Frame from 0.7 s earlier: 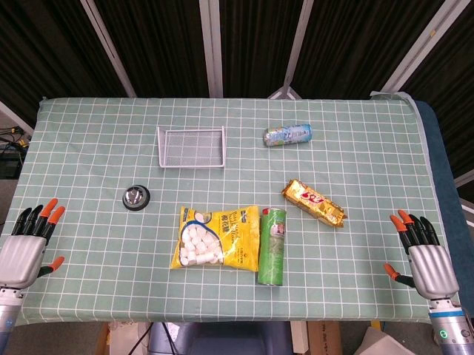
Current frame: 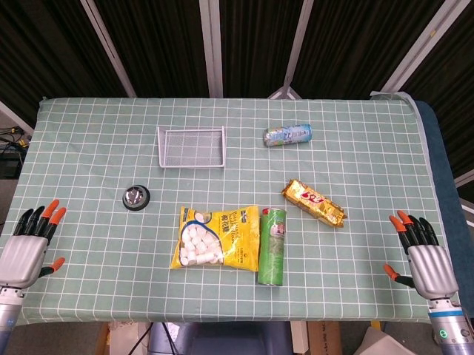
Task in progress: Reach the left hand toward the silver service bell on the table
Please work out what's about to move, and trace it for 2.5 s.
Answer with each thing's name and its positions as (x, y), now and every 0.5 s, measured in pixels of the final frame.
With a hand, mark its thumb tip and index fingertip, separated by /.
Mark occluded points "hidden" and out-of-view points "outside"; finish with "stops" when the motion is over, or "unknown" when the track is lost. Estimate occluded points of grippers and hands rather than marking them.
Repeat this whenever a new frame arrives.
left robot hand: (63, 259)/(64, 209) (79, 236)/(87, 194) (112, 217)/(123, 182) (120, 219)/(132, 186) (122, 221)/(133, 186) (121, 214)/(128, 169)

